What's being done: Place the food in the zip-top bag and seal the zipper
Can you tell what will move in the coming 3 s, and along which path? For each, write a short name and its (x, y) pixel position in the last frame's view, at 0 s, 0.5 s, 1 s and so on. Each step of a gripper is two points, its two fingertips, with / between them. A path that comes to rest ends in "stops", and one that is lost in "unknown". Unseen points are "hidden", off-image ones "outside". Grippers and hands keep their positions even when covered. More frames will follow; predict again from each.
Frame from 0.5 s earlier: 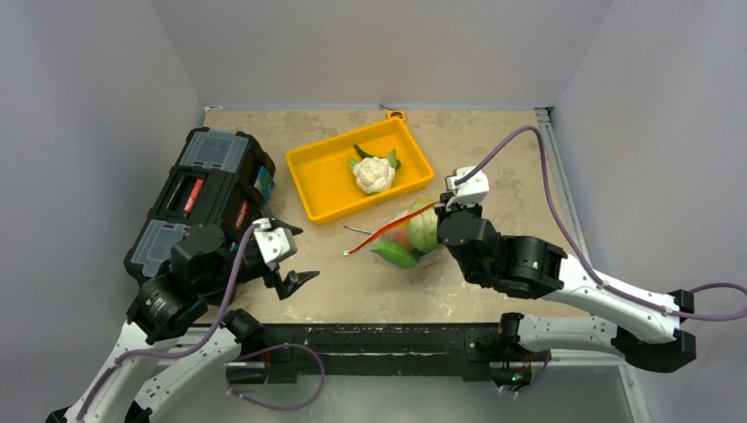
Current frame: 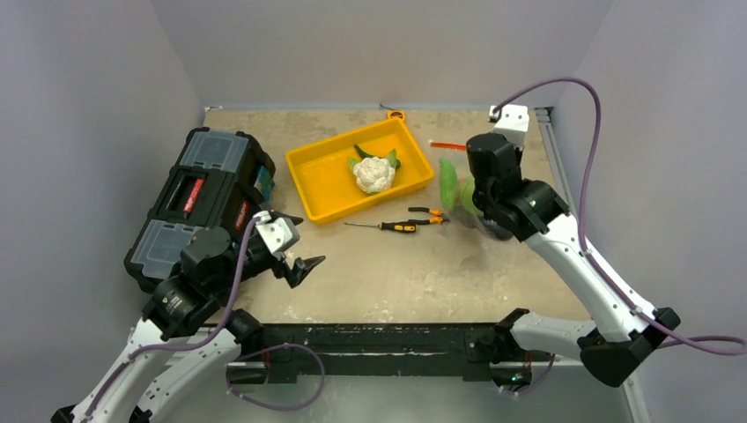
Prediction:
clear zip-top bag of vegetables: (477, 192) (486, 203) (494, 214) (500, 221) stops
robot's left gripper: (304, 220)/(325, 255) (303, 227)/(325, 258) (304, 227)/(325, 260) (305, 229)/(326, 261) (305, 228)/(326, 260) (263, 211)/(301, 229) (192, 209)/(237, 212)
robot's right gripper: (499, 157)/(501, 157) (536, 151)/(537, 152) (568, 169)/(570, 169) (471, 202)/(472, 202) (436, 203)/(469, 198) (453, 171)/(494, 168) (497, 166)/(538, 167)

